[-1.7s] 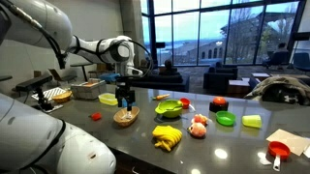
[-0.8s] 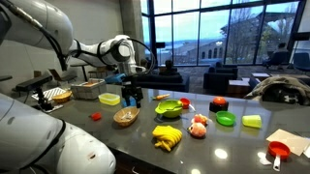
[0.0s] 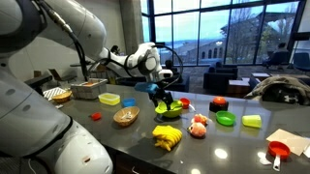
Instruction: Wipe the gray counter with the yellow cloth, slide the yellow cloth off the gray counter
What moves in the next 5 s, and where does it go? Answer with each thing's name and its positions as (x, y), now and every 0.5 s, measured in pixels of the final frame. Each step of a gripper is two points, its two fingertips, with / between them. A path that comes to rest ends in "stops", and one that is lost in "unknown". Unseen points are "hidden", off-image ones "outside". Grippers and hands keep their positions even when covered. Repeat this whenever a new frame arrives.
yellow cloth: (167, 137) (167, 137) (167, 137) (167, 137) (167, 137) (167, 137) (167, 138) (167, 138) (167, 136) (172, 138) (178, 147)
gripper: (169, 110)/(158, 107) (176, 114)/(164, 111) (175, 120)/(163, 116) (172, 124)/(160, 120) (170, 127)/(159, 123) (170, 133)/(158, 128) (168, 136)/(157, 131) (166, 136)/(159, 133) (164, 133)/(163, 133) (170, 135)/(169, 135) (179, 149)/(178, 149)

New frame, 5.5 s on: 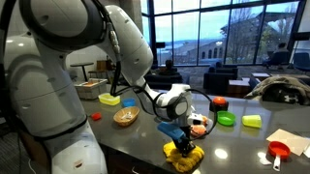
yellow cloth: (184, 156) (191, 160) (202, 160) (211, 160) (215, 161) (215, 160) (211, 157) (200, 146) (192, 140) (182, 137) (174, 134)
pink and orange plush doll: (198, 126) (198, 126) hidden (198, 126) (198, 126) (198, 126) (198, 126) (198, 124) (196, 123) (194, 122) (192, 122)
gripper: (184, 159)/(183, 158) (194, 163)/(193, 162) (208, 162)/(207, 161) (221, 163)/(220, 162) (231, 165)/(230, 164) (231, 165)/(230, 164) (221, 152)/(220, 151) (197, 130)/(196, 130) (182, 126)/(181, 126) (171, 122)/(170, 122) (160, 122)/(159, 122)

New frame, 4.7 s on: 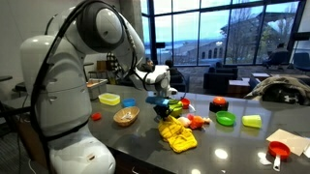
yellow cloth: (177, 135) (171, 134) (170, 135) (175, 138) (182, 144) (189, 153) (194, 157) stops
gripper: (164, 121)/(163, 121) (157, 124)/(156, 123) (158, 127)/(157, 127) (166, 130)/(165, 130) (175, 139)/(174, 138) (183, 146)/(182, 145) (189, 151)/(185, 147) (191, 149)/(184, 143) (186, 130)/(174, 124) (179, 129)/(167, 124) (179, 138)/(168, 132)

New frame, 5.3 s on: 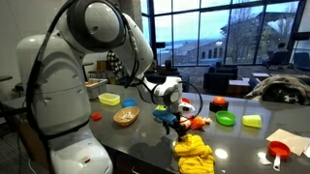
yellow cloth: (194, 155) (194, 155) (194, 155) (194, 155) (194, 155) (196, 155) (203, 158) (216, 162) (234, 167) (246, 172) hidden
gripper: (180, 141)/(169, 135) (185, 148)/(173, 142) (186, 150)/(175, 144) (183, 149)/(178, 146) (182, 147)/(182, 147) (185, 151)/(184, 150) (192, 156)/(191, 155) (207, 159)/(207, 159) (227, 172)/(226, 171) outside outside

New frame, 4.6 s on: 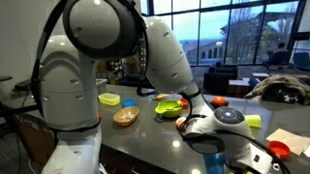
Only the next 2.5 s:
gripper: outside outside outside outside/(219, 161) (219, 151)/(201, 138) (208, 143)/(192, 131)

